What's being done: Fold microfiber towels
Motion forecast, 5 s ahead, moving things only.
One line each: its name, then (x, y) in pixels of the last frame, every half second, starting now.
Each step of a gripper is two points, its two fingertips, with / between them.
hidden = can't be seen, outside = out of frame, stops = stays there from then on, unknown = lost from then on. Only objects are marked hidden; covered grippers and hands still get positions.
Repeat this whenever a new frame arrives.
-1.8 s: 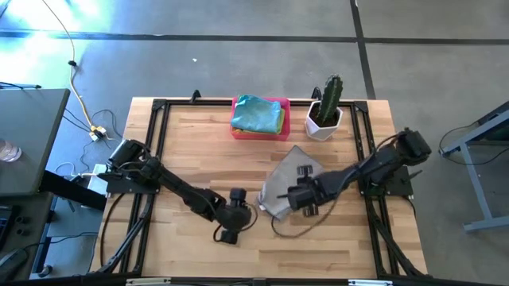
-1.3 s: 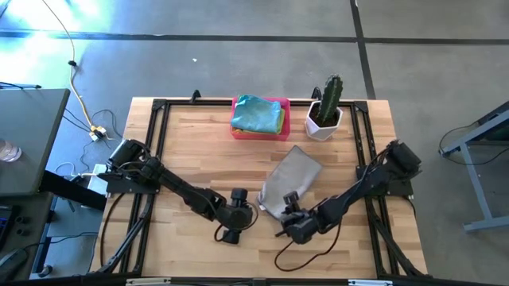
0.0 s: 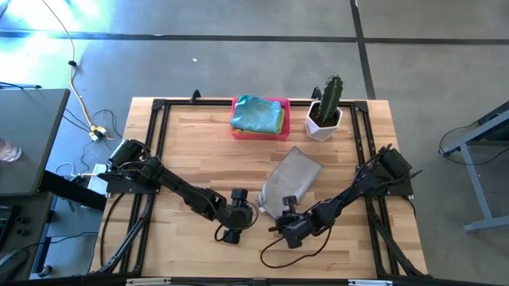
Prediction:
gray microfiber towel: (289, 183) (287, 193) (289, 188) (294, 184) stops
robot's left gripper: (251, 213)/(249, 225) (251, 220)/(248, 232) (265, 231)/(261, 244) (267, 231)/(263, 244) (267, 229)/(263, 242) (272, 221)/(269, 234) (284, 217)/(283, 230) (290, 217)/(289, 230) (292, 211)/(292, 224) stops
robot's right gripper: (279, 220)/(279, 217) (279, 230)/(279, 230) (285, 197)/(285, 197) (309, 170)/(309, 170) (311, 181)/(313, 176) (323, 182)/(326, 174) (321, 188)/(325, 179) (318, 192)/(320, 184) (321, 196)/(319, 188) (320, 194)/(318, 186) (318, 188)/(317, 180)

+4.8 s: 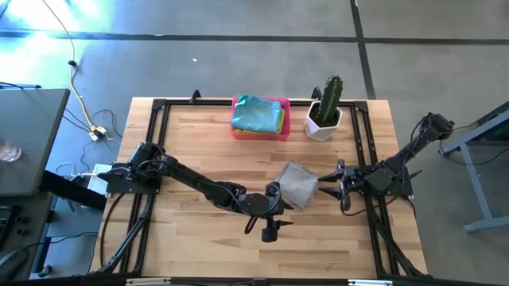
gray microfiber towel: (297, 184) (297, 184) (297, 184) (297, 184) (296, 184) (294, 184) (290, 166) (286, 143) (277, 126) (268, 118) (264, 115)
robot's left gripper: (293, 210)/(293, 223) (295, 215)/(294, 228) (302, 209)/(300, 221) (306, 199)/(304, 217) (303, 195)/(301, 212) (298, 191)/(298, 199) (297, 200)/(297, 201) (297, 155)/(297, 156) (281, 119)/(281, 119) (257, 103)/(258, 103) (258, 96)/(258, 96)

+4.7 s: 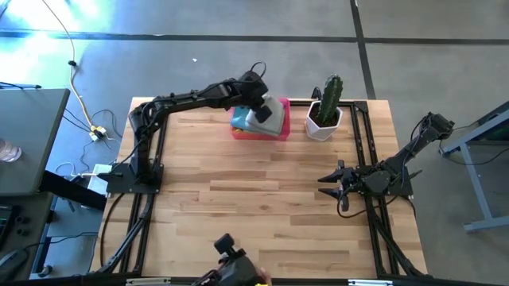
robot's left gripper: (261, 101)/(262, 101) (251, 98)/(251, 98) (246, 103)/(250, 107) (246, 104)/(250, 112) (233, 144)/(237, 154) (227, 161)/(232, 171) (223, 164)/(226, 174) (216, 164)/(219, 173) (213, 159)/(216, 168) (215, 165)/(218, 175) (216, 166)/(218, 175)

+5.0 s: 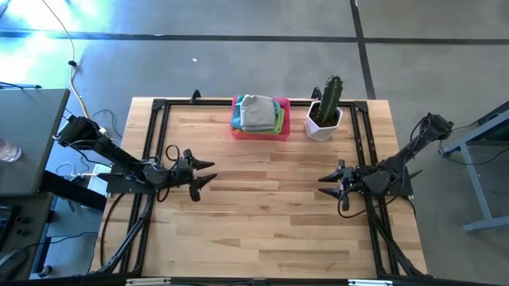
robot's left gripper: (216, 166)/(218, 175) (215, 164)/(217, 174) (207, 155)/(207, 164) (191, 139)/(190, 146) (169, 111)/(169, 115) (147, 99)/(148, 102) (131, 97)/(131, 98) stops
robot's right gripper: (318, 189)/(318, 181) (321, 183)/(320, 175) (322, 159)/(323, 153) (325, 142)/(328, 137) (335, 123)/(340, 121) (348, 113)/(354, 112) (360, 107)/(366, 109) stops

